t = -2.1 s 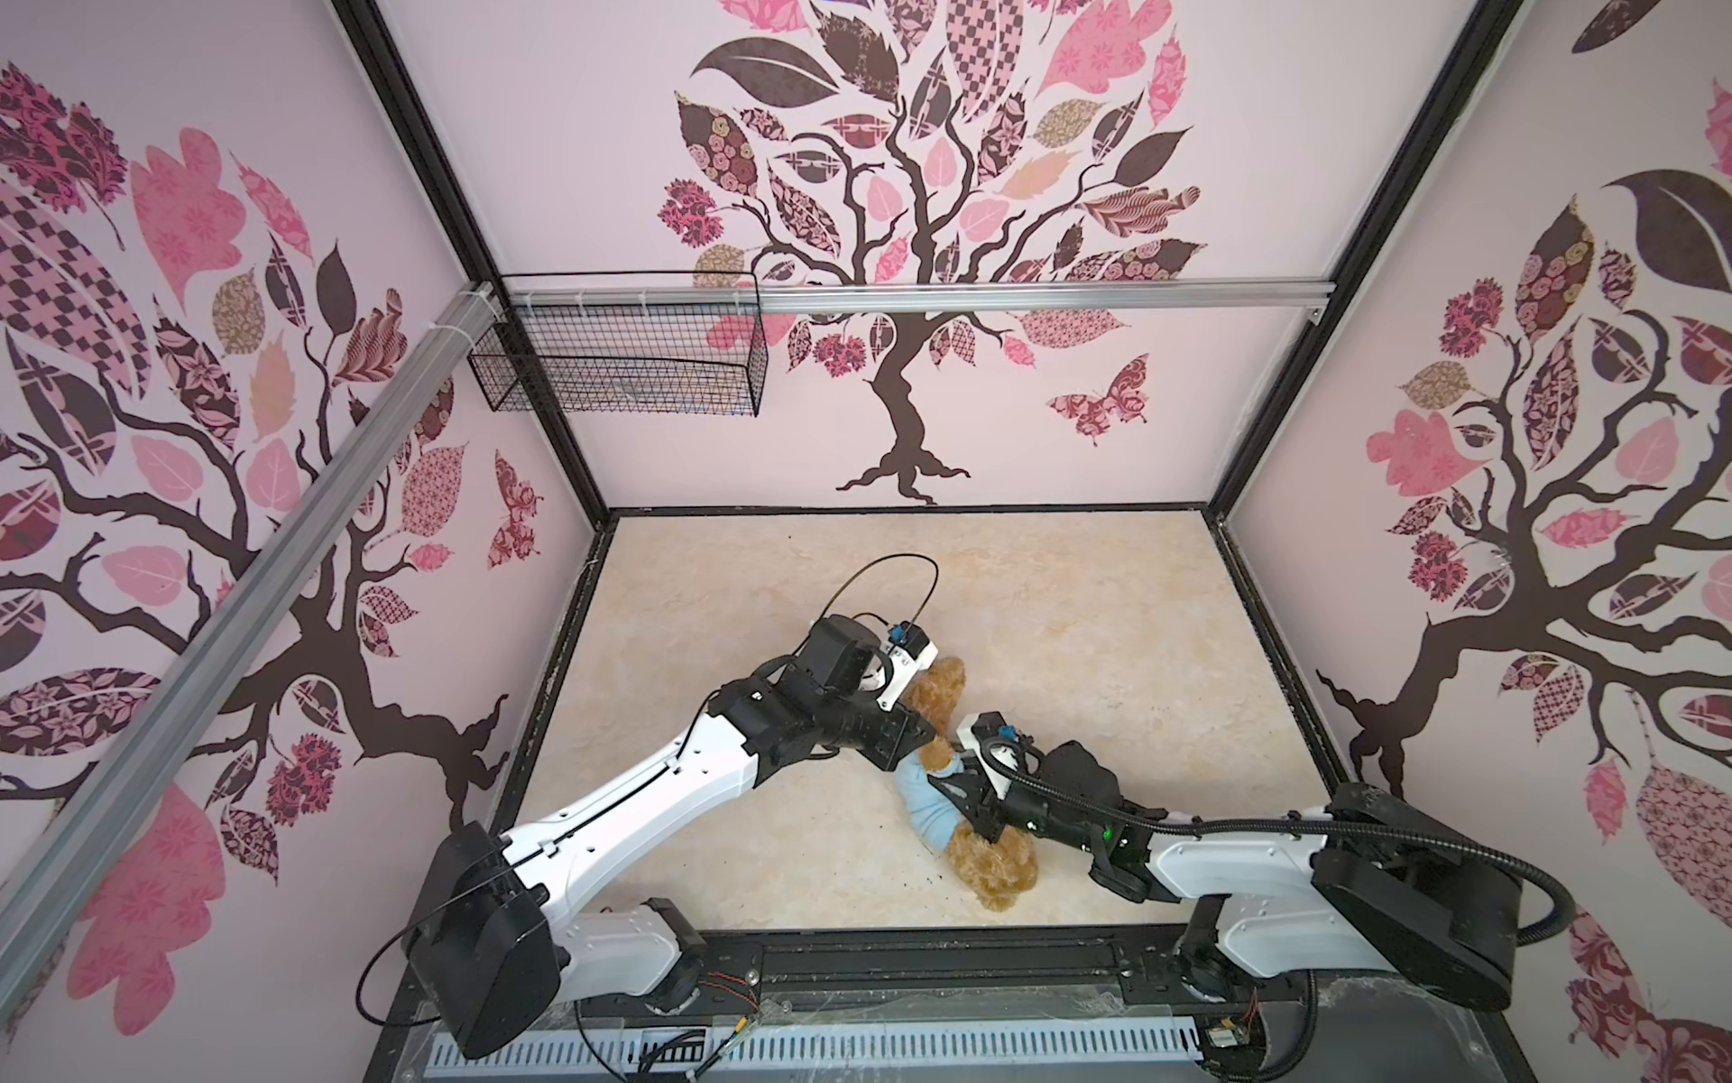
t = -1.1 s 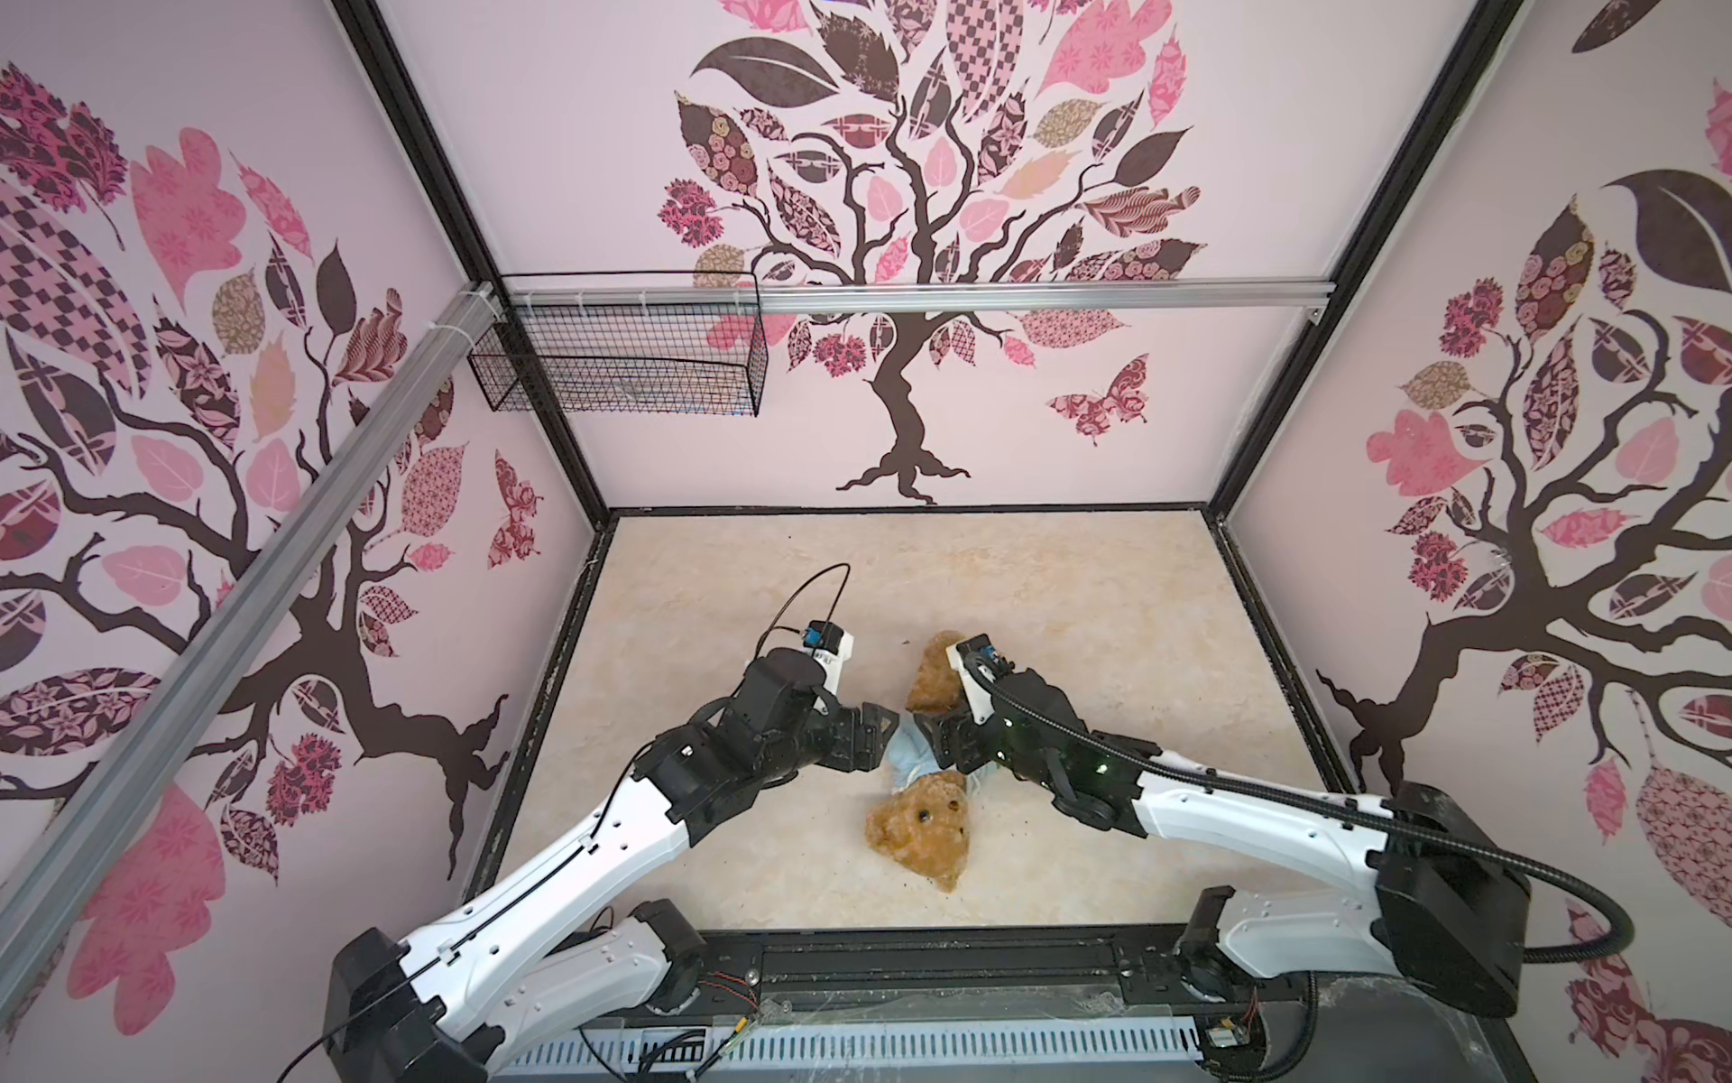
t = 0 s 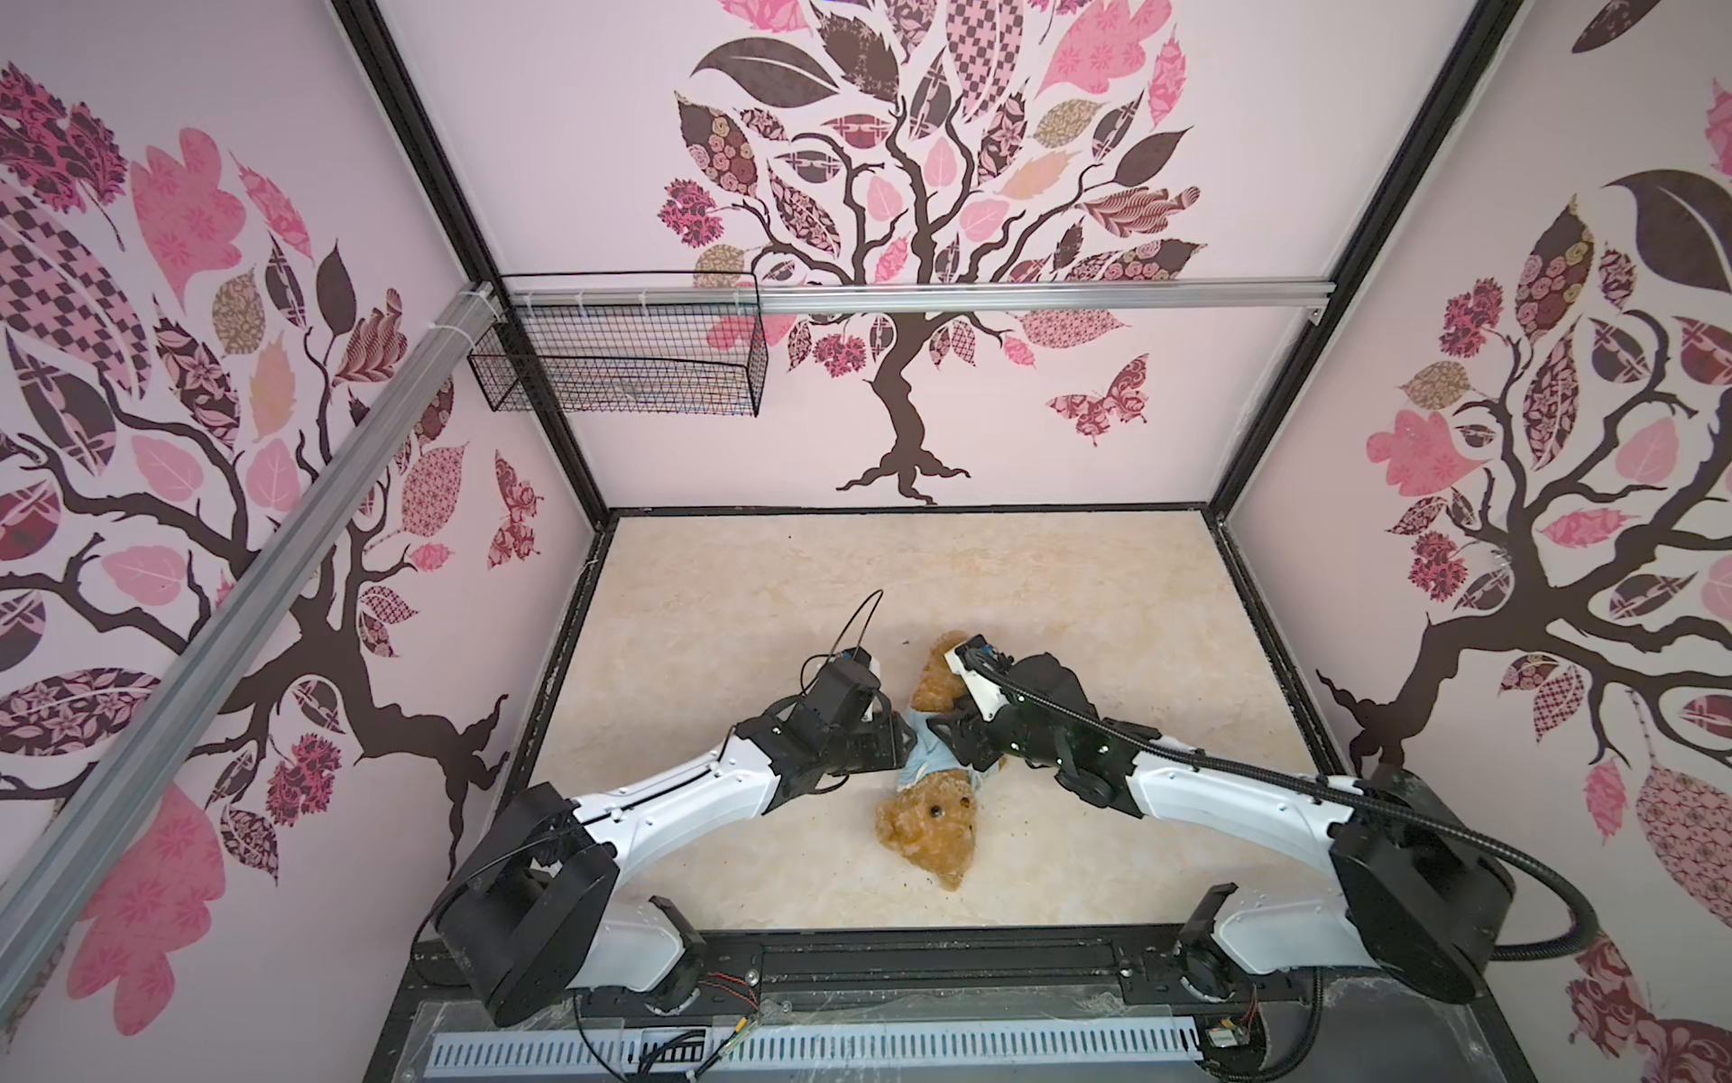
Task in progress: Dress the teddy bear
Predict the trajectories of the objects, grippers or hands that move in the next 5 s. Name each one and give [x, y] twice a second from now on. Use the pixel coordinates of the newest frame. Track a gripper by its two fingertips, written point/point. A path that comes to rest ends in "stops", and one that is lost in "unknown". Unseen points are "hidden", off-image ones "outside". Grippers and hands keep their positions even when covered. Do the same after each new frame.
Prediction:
brown teddy bear: [936, 766] [913, 734] [889, 701] [898, 724] [920, 769] [904, 755] [903, 755] [892, 744] [876, 729] [861, 715] [860, 723]
light blue shirt: [939, 750] [918, 715] [896, 680] [906, 697] [927, 738] [910, 730] [909, 730] [900, 719] [888, 703] stops
robot's left gripper: [889, 742]/[915, 739] [898, 734]/[904, 734] [888, 674]/[893, 676] [897, 713]/[922, 728] [925, 760]/[968, 792] [811, 746]/[874, 760] [834, 778]/[883, 786] [859, 785]/[865, 786] [863, 785]/[865, 785] [830, 735]/[833, 735] [823, 729]/[826, 730]
robot's right gripper: [926, 723]/[952, 703] [951, 695]/[952, 694] [977, 662]/[996, 656] [1024, 644]/[1055, 638] [1001, 665]/[1028, 657] [946, 701]/[962, 697] [938, 697]/[939, 697] [965, 695]/[966, 695] [985, 707]/[986, 707] [955, 705]/[980, 672] [899, 775]/[919, 714]

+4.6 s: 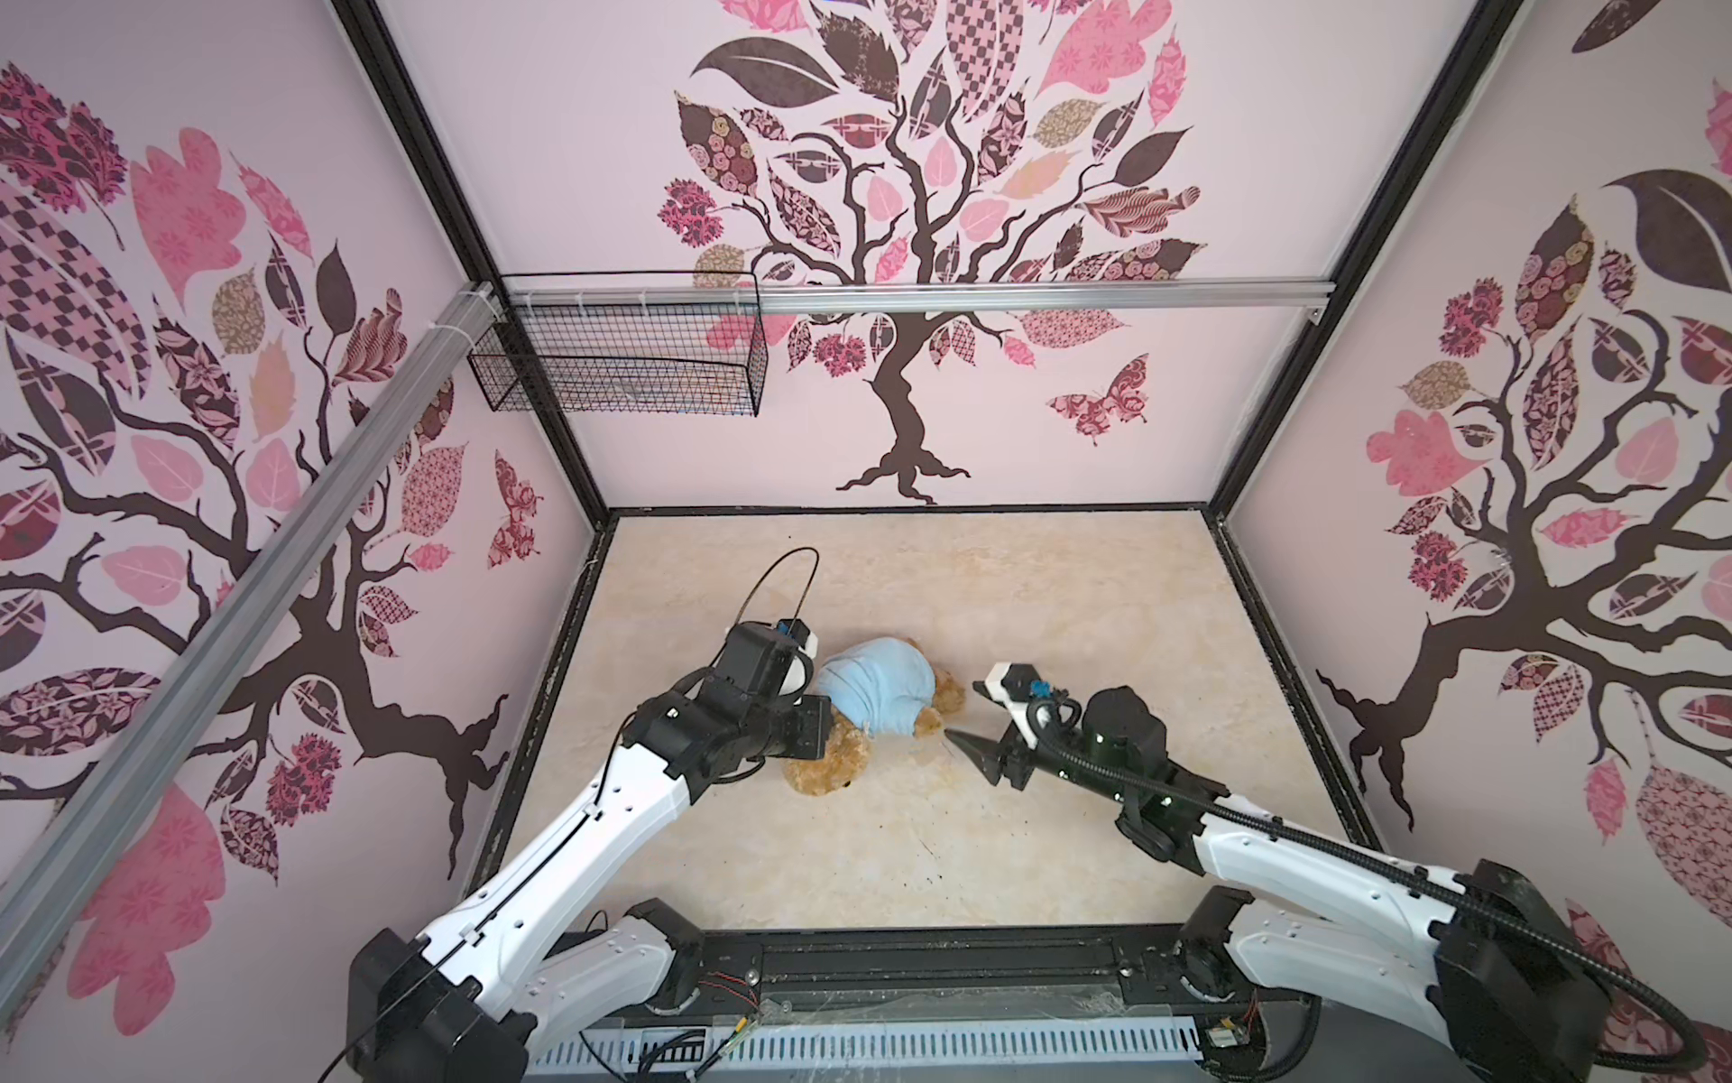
brown teddy bear: [858, 712] [861, 726] [868, 742] [900, 731] [940, 704] [962, 694] [955, 697] [949, 698] stops
light blue shirt: [874, 685] [884, 701] [897, 717] [918, 717] [939, 704] [959, 693] [950, 696] [944, 700] stops
robot's left gripper: [825, 723]/[828, 723] [824, 734]/[827, 734] [807, 705]/[848, 714] [727, 602]/[790, 607] [787, 668]/[836, 668] [813, 701]/[860, 698] [794, 683]/[843, 676] [762, 700]/[814, 687] [693, 673]/[758, 651] [606, 678]/[674, 642] [648, 670]/[715, 656]
robot's right gripper: [944, 735]/[970, 689] [896, 767]/[913, 713] [906, 744]/[910, 736] [931, 695]/[933, 692] [967, 691]/[977, 696] [1012, 652]/[1044, 655] [970, 697]/[985, 691] [949, 716]/[961, 710] [971, 677]/[1006, 658] [1055, 637]/[1126, 626] [1094, 664]/[1164, 664]

